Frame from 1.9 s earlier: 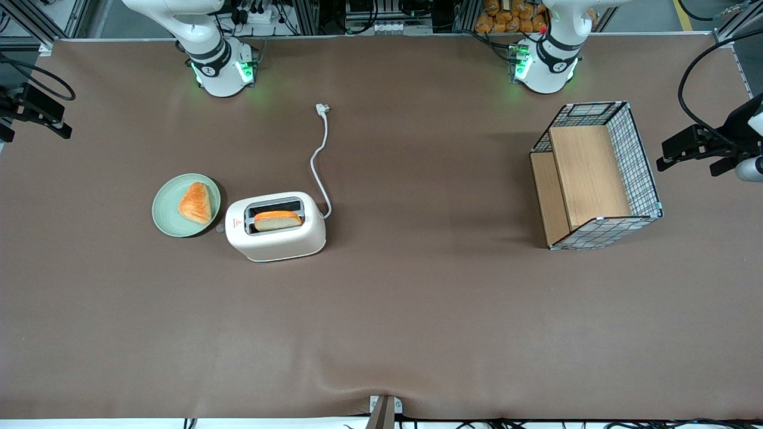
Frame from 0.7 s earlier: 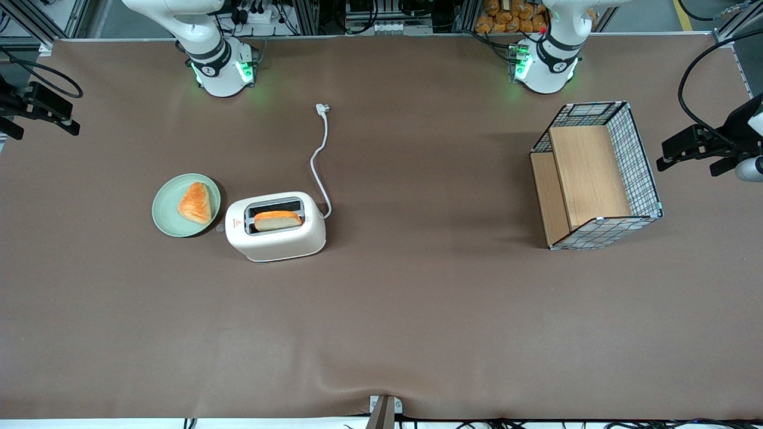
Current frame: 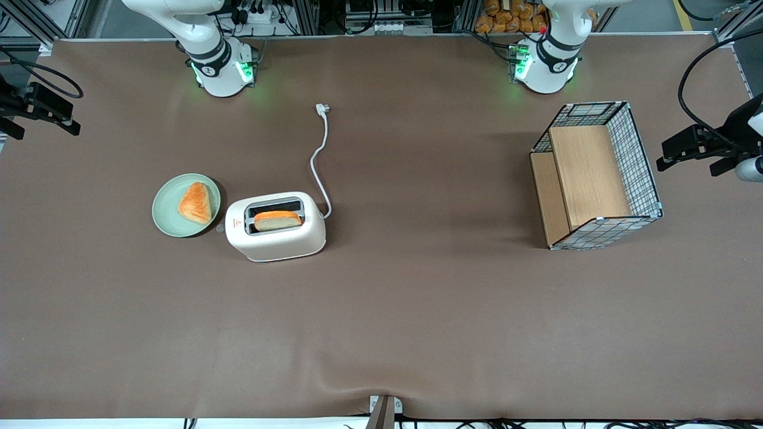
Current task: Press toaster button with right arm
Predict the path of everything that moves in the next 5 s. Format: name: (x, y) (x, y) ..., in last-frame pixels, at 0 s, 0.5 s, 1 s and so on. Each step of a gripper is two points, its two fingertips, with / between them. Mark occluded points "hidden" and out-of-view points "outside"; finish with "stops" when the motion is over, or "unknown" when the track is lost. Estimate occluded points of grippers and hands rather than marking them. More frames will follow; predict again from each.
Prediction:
gripper: (26, 136)/(78, 131) (29, 136)/(78, 132) (52, 138)/(72, 137) (85, 139)/(85, 139) (106, 148)/(106, 148) (123, 160)/(123, 160) (139, 172)/(140, 172) (161, 180)/(161, 180) (182, 191)/(182, 191) (198, 207)/(198, 207) (212, 217)/(212, 217)

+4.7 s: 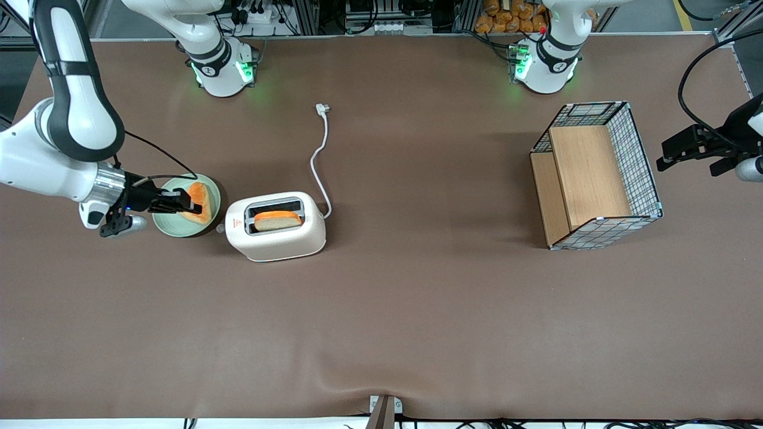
gripper: (202, 210)/(202, 210) (214, 219)/(214, 219) (219, 222)/(219, 222) (222, 226)/(222, 226) (223, 227)/(224, 227) (225, 229)/(225, 228) (227, 231)/(227, 231) stops

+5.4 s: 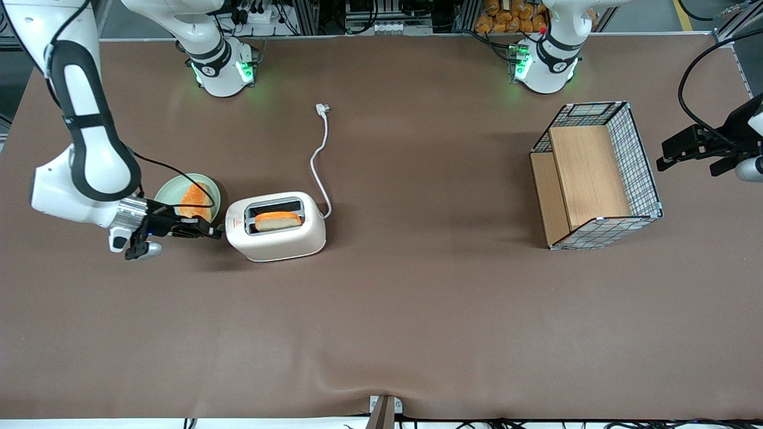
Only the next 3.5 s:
gripper: (220, 235)/(221, 235) (182, 218)/(183, 217) (121, 181)/(130, 178) (74, 155)/(108, 146) (40, 130)/(86, 121) (32, 123)/(83, 116) (26, 125)/(79, 119) (26, 125)/(78, 120)

